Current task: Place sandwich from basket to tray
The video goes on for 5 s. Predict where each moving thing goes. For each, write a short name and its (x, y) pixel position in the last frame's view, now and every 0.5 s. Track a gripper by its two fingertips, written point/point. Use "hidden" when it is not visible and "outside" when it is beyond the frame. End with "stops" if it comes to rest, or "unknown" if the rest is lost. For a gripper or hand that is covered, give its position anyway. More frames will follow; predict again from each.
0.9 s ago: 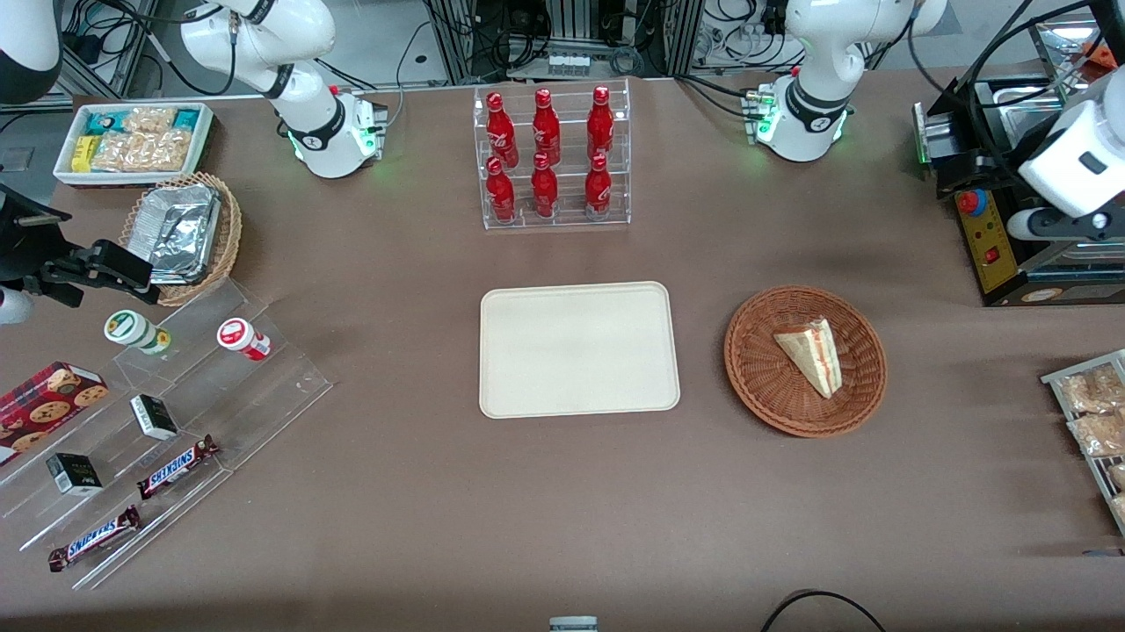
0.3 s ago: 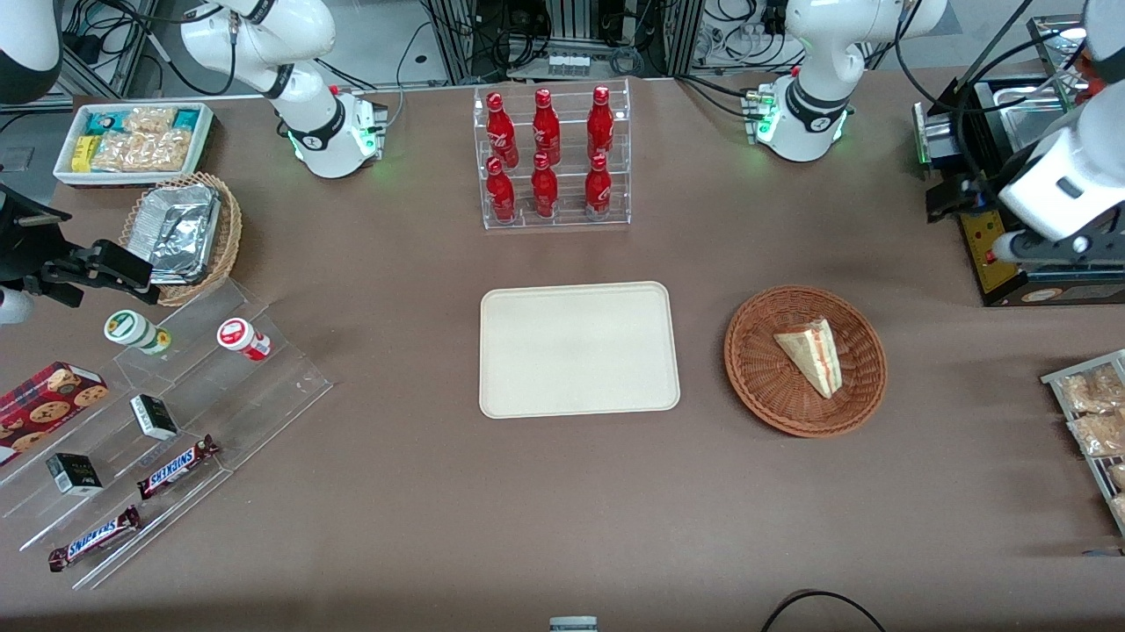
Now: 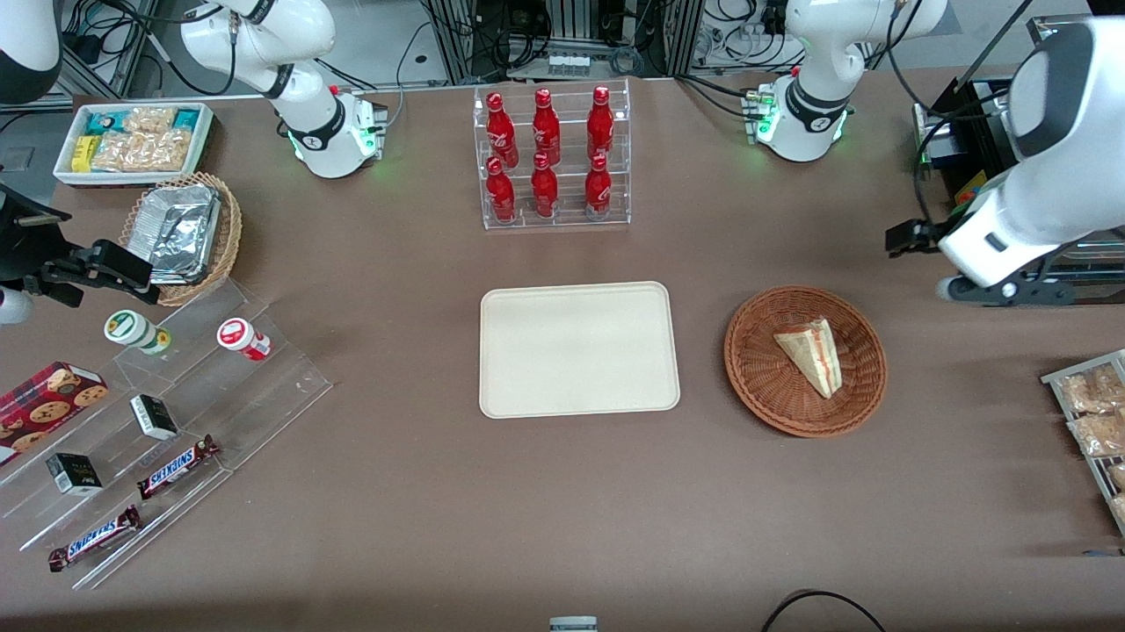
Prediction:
wrapped triangular sandwich: (812, 353) (812, 353) (812, 353) (812, 353) (812, 353) (797, 352) (776, 351) (755, 350) (691, 351) (622, 349) (589, 348)
gripper: (896, 251)/(963, 253) (856, 292)/(915, 295) (815, 318)/(868, 310) (804, 338)/(845, 313) (800, 349)/(835, 321) (804, 348)/(827, 329) (819, 338)/(829, 330) (780, 327)/(787, 324) (689, 328)/(696, 326) (615, 323)/(621, 320) (581, 327)/(588, 325)

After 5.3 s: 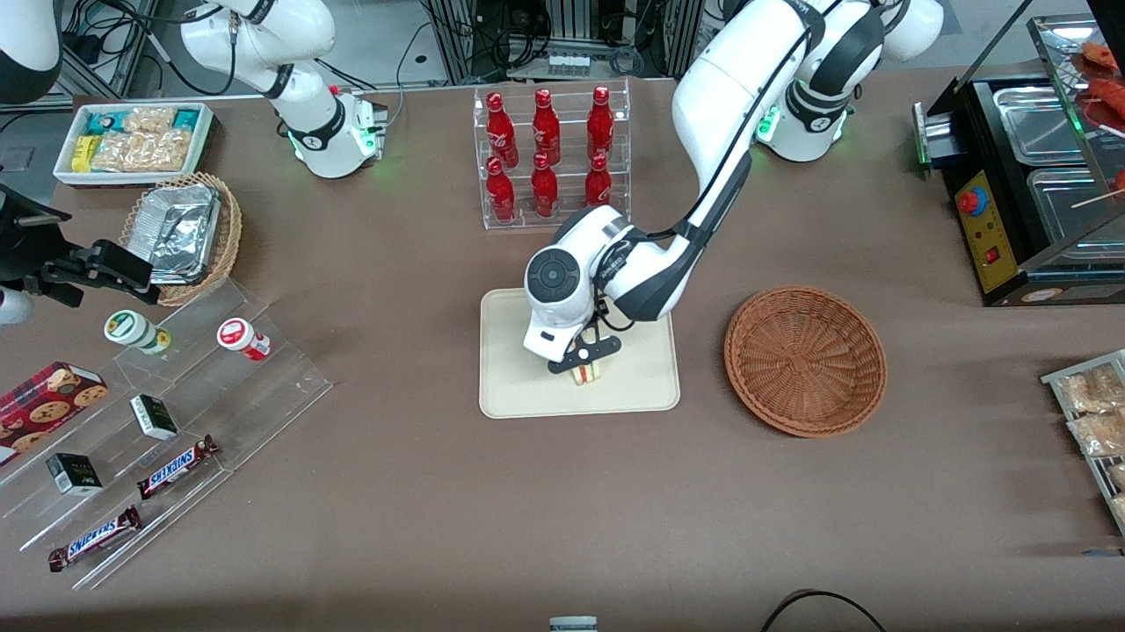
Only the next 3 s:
gripper: (574, 330)/(580, 328) (556, 338)/(590, 325) (586, 322)/(636, 303) (696, 326)/(753, 309) (785, 310)/(848, 301) (866, 257)/(936, 253) unknown

